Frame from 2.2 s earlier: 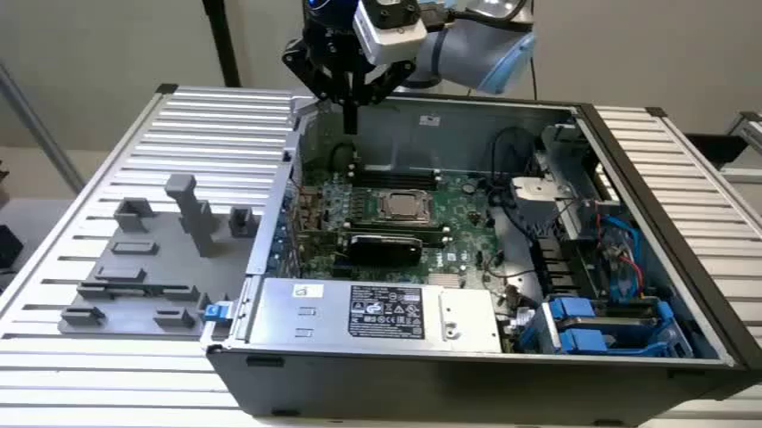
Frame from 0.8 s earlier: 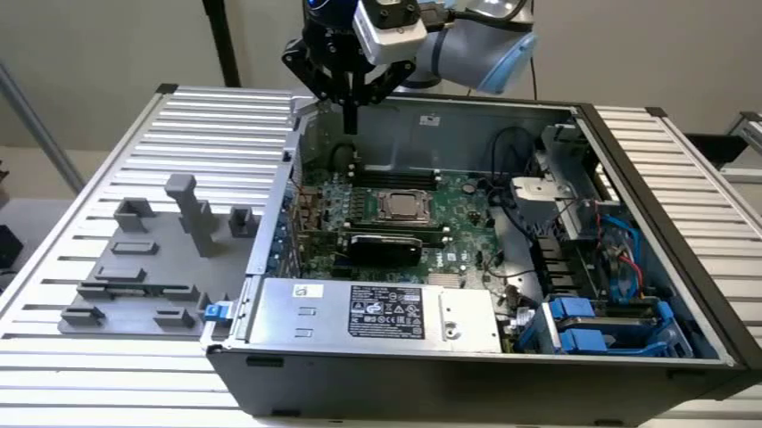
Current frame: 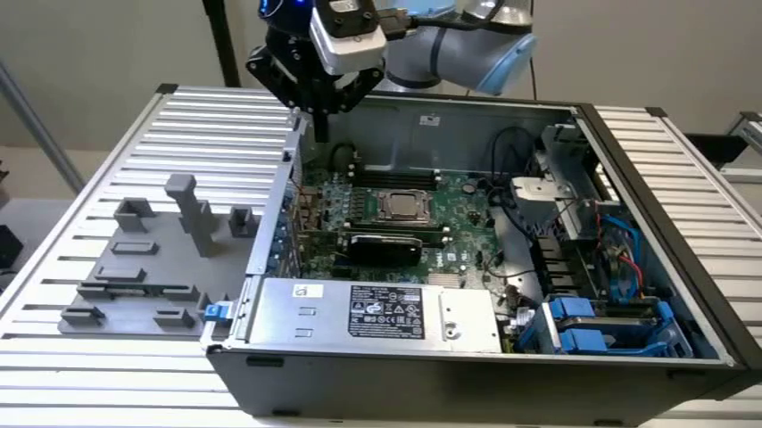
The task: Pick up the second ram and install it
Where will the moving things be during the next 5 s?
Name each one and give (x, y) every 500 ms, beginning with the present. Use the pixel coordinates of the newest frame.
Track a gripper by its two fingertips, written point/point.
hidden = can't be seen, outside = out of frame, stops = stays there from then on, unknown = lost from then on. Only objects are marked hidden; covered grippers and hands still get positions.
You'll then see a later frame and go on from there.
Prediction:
gripper: (327, 137)/(327, 137) (305, 143)/(305, 143) (283, 147)/(283, 147) (260, 150)/(260, 150) (238, 152)/(238, 152) (215, 154)/(215, 154) (191, 157)/(191, 157) (168, 162)/(168, 162) (147, 169)/(147, 169) (127, 176)/(127, 176) (107, 182)/(107, 182)

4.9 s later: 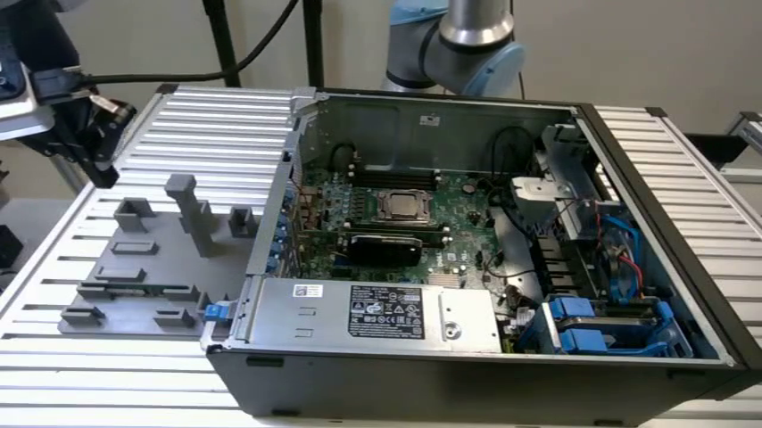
gripper: (111, 181)/(111, 181) (97, 186)/(97, 186) (97, 186)/(97, 186) (97, 186)/(97, 186) (97, 187)/(97, 187) (96, 188)/(96, 188) (95, 190)/(95, 190) (95, 191)/(95, 191) stops

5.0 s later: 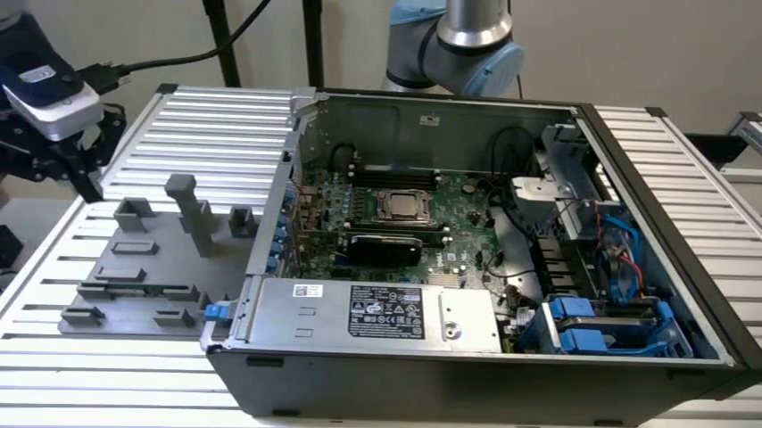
gripper: (96, 196)/(96, 196) (96, 197)/(96, 197) (96, 199)/(96, 199) (97, 201)/(97, 201) (97, 202)/(97, 202) (97, 204)/(97, 204) (98, 206)/(98, 206) (98, 207)/(98, 207) stops

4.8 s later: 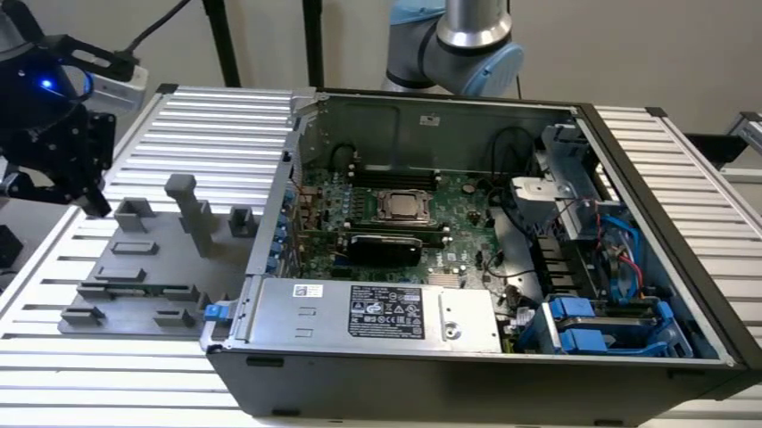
gripper: (100, 212)/(100, 212) (100, 214)/(100, 214) (101, 215)/(101, 215) (101, 218)/(101, 218) (116, 188)/(75, 243) (119, 193)/(78, 248) (122, 198)/(83, 254) (125, 204)/(87, 259) (128, 209)/(92, 265) (130, 216)/(94, 272) (131, 224)/(96, 280)

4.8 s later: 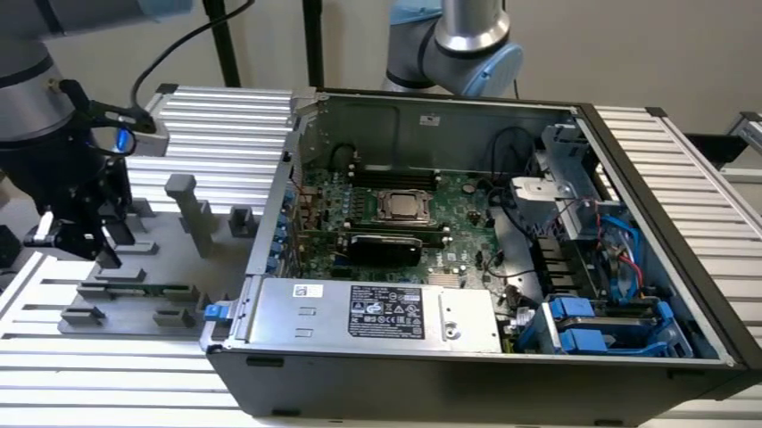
gripper: (131, 221)/(96, 277) (132, 228)/(98, 285) (135, 233)/(101, 291) (138, 238)/(105, 295) (141, 242)/(109, 299) (144, 246)/(113, 303) (148, 250)/(118, 307) (151, 253)/(122, 309) stops

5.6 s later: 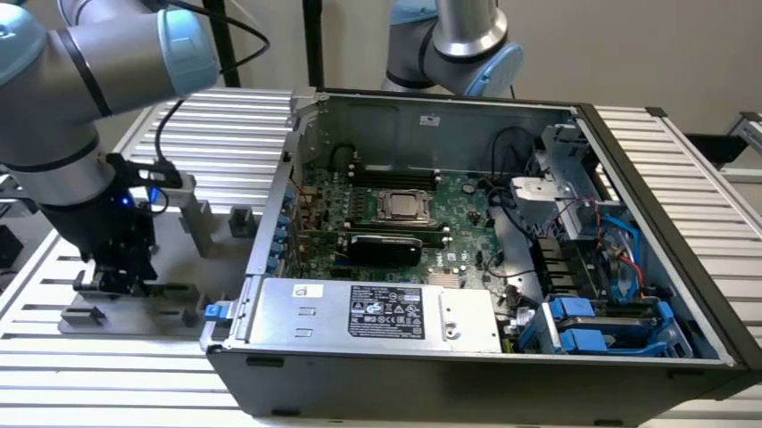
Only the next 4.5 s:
gripper: (154, 255)/(126, 310) (154, 257)/(126, 312) (144, 290)/(144, 290) stops

